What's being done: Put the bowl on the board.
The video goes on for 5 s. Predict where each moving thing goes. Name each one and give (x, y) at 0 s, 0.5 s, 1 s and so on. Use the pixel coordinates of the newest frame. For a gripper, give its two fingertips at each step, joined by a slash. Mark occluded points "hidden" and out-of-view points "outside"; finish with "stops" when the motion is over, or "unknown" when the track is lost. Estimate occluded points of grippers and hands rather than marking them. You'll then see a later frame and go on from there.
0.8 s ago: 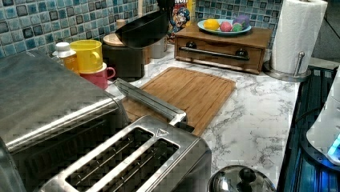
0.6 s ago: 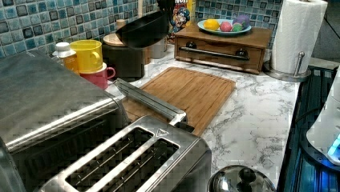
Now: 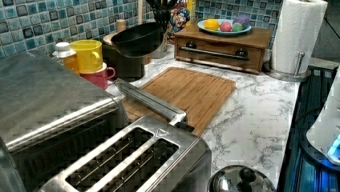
black bowl: (138, 40) (170, 57) (193, 68) (198, 71) (198, 72) (201, 74) stops
black robot gripper: (160, 32)/(164, 33) (191, 50)/(195, 51) (212, 62)/(216, 64) (216, 66)/(219, 67) (212, 67)/(221, 70) (204, 68)/(226, 74) (203, 68)/(225, 74) (206, 71)/(228, 77) (206, 70)/(228, 77) (205, 69)/(227, 76) (203, 70)/(226, 77)

